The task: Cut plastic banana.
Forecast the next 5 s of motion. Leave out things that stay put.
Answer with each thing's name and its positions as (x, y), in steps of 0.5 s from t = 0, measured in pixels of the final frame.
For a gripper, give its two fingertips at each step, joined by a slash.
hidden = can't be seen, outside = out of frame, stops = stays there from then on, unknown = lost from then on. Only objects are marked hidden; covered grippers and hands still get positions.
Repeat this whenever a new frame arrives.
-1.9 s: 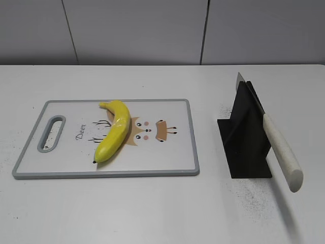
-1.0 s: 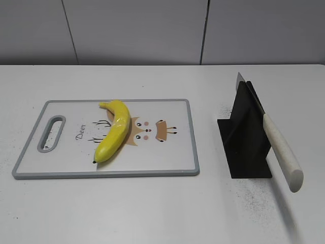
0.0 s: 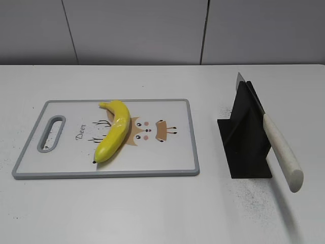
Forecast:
white-handled kitchen knife: (271, 131) (271, 131) (271, 131) (271, 131) (271, 131) (272, 133) (275, 116) (279, 66) (282, 9) (239, 18) (181, 45)
robot's right gripper: outside outside outside (282, 138)/(314, 135) (270, 155)/(296, 155) (272, 162)/(283, 163) (275, 150)/(285, 150) (276, 79)/(287, 80) (279, 23)/(289, 23) (259, 29)/(265, 25) (209, 67)/(212, 62)

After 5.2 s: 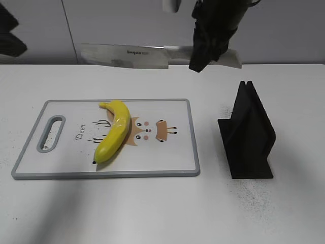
white-handled kitchen knife: (157, 56) (146, 65) (138, 71) (136, 72) (138, 97) (137, 95) (134, 74) (130, 52) (129, 45) (129, 34) (131, 22)
robot's left gripper: (14, 22)/(21, 54) (82, 54)/(81, 80) (90, 64)/(90, 81) (91, 71)/(91, 72) (98, 101)/(98, 101) (104, 118)/(104, 118) (101, 110)/(101, 111) (86, 63)/(86, 64) (81, 54)/(81, 54) (89, 24)/(96, 56) outside
robot's right gripper: (195, 69)/(197, 64) (180, 79)/(180, 74) (178, 80)/(178, 74) (175, 74)/(175, 68) (173, 104)/(172, 99) (172, 124)/(172, 119) (169, 111)/(169, 106) (166, 58)/(167, 52) (165, 53)/(165, 46) (162, 43)/(163, 38) (166, 35)/(169, 30)

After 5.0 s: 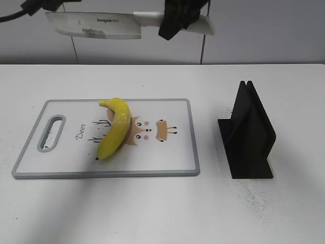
white-handled kitchen knife: (128, 25) (155, 2) hidden hidden hidden (273, 89) (273, 94) (270, 103) (270, 108) (269, 113) (268, 122)
robot's right gripper: (165, 37)/(167, 32) (188, 4)/outside outside outside (276, 56)/(287, 54) (272, 95)/(283, 94) (270, 108)/(281, 108) (270, 126)/(281, 126) (271, 130)/(281, 130) (266, 130)/(276, 130) (261, 129)/(280, 129)

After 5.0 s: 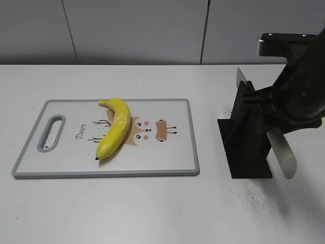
robot's right gripper: (261, 129)/(280, 129) (250, 122)/(288, 122) (288, 44)/outside outside outside outside stops

